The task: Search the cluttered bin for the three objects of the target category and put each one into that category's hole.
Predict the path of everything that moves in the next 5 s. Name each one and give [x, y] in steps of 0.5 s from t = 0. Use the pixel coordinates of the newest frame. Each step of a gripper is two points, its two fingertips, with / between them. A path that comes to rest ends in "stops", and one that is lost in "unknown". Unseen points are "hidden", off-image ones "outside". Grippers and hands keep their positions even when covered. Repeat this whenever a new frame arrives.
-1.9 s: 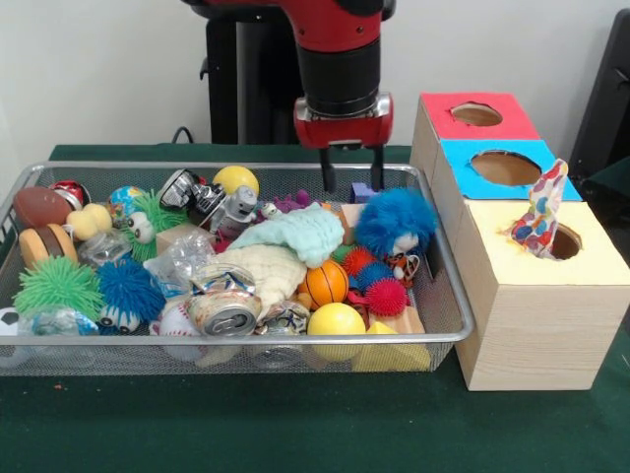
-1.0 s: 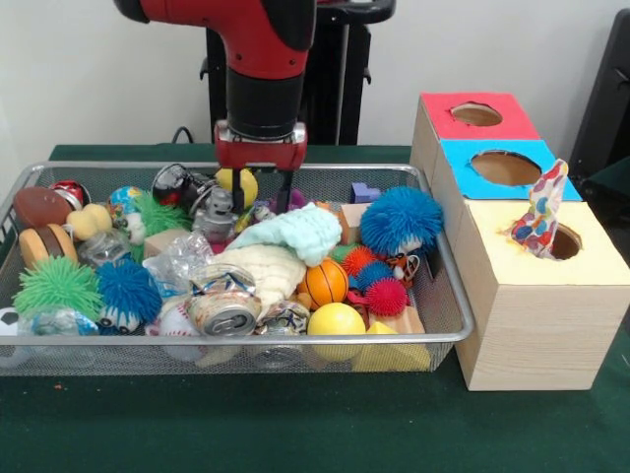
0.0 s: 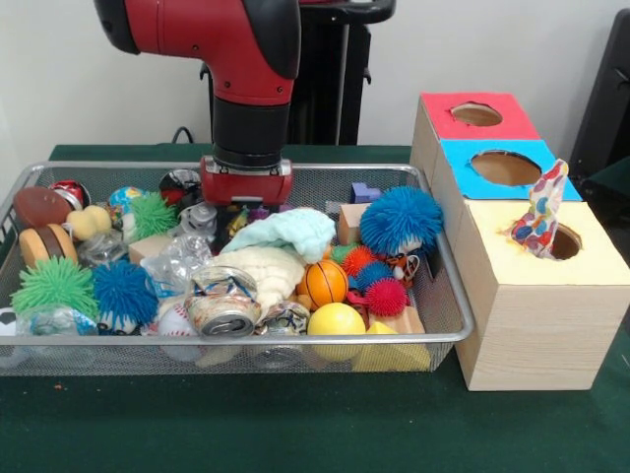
mint green cloth: [286, 234] [281, 232] [277, 231] [276, 231] [282, 232] [282, 232] [282, 232] [284, 232] [293, 236] [297, 243] [287, 247]
cream cloth: [246, 278] [245, 279] [242, 281] [241, 281] [231, 280] [229, 280] [229, 280] [230, 280] [232, 281] stops
crushed clear plastic bottle: [177, 265] [176, 266] [174, 268] [172, 269] [141, 299] [130, 304] stops
silver toy robot: [197, 226] [182, 229] [169, 234] [165, 236] [192, 231] stops
plain wooden cube: [155, 256] [146, 257] [138, 258] [138, 258] [148, 257] stops
purple spiky toy: [264, 225] hidden [244, 236] [242, 236] [264, 222] [264, 222] [264, 222] [263, 222] [261, 225] [261, 234] hidden
gripper: [256, 255]/[224, 255] [232, 269]/[198, 270] [225, 275]/[191, 278] [221, 278]/[188, 282] [174, 263]/[137, 264] [122, 202]/[83, 198] [134, 209]/[95, 207] [194, 235]/[157, 236] [260, 249]/[225, 252] [277, 277]/[242, 280] [261, 290]/[253, 291]

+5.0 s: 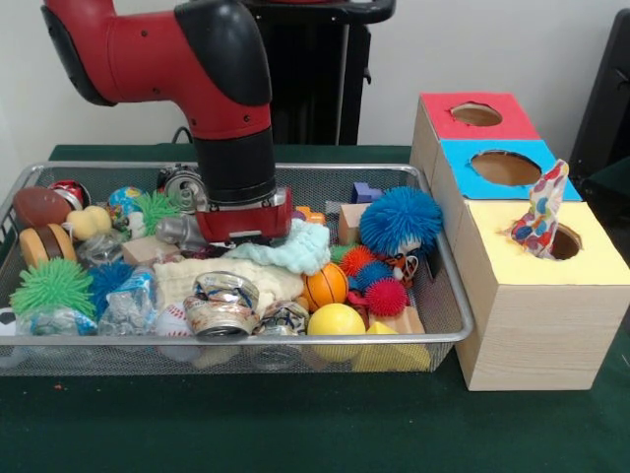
mint green cloth: [285, 247] [297, 239] [329, 225] [382, 212] [405, 207] [407, 209] [393, 201] stops
cream cloth: [231, 286] [238, 283] [266, 275] [326, 256] [349, 254] [359, 259] stops
small orange basketball: [324, 286] [330, 283] [359, 280] [394, 291] [409, 308] stops
crushed clear plastic bottle: [129, 304] [133, 303] [142, 306] [148, 310] stops
crushed cream-coloured can: [222, 306] [222, 306] [228, 304] [234, 301] stops
gripper: [260, 291]/[255, 291] [271, 283]/[271, 283] [313, 263]/[312, 264] [369, 245]/[368, 245] [392, 238]/[391, 238] [411, 233]/[383, 239] [393, 218]/[359, 223] [329, 212]/[293, 215] [250, 214]/[208, 213] [186, 225]/[142, 223] [176, 240]/[133, 238]

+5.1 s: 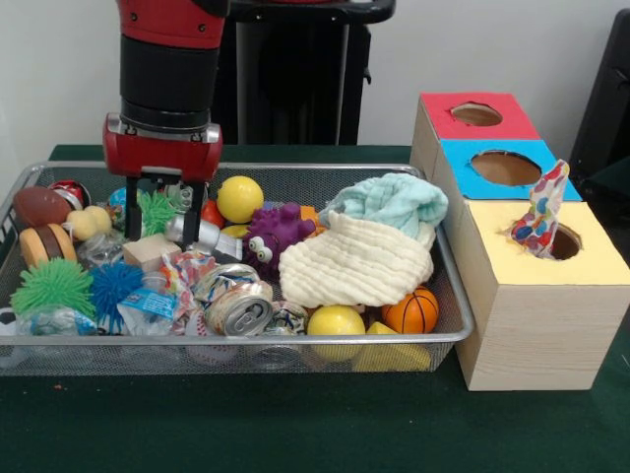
gripper: [176, 242]/[134, 240] [173, 246]/[131, 245] [186, 255]/[144, 255] [201, 268]/[160, 269] [209, 277]/[169, 278] [224, 282]/[185, 285] [234, 284]/[197, 287] [220, 280]/[184, 283] [186, 277]/[175, 278] [172, 277]/[172, 277] [190, 249]/[190, 249]

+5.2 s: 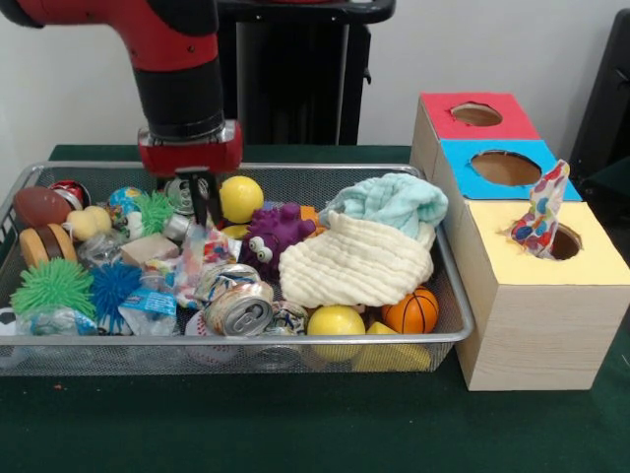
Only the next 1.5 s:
polka-dot tissue paper: [198, 266] [225, 232] [254, 202] [319, 172]
plain wooden cube: [150, 256] [154, 260] [161, 267] [163, 267]
gripper: [204, 227]/[204, 227] [257, 175]/[257, 175] [311, 129]/[311, 129] [361, 82]/[361, 82]

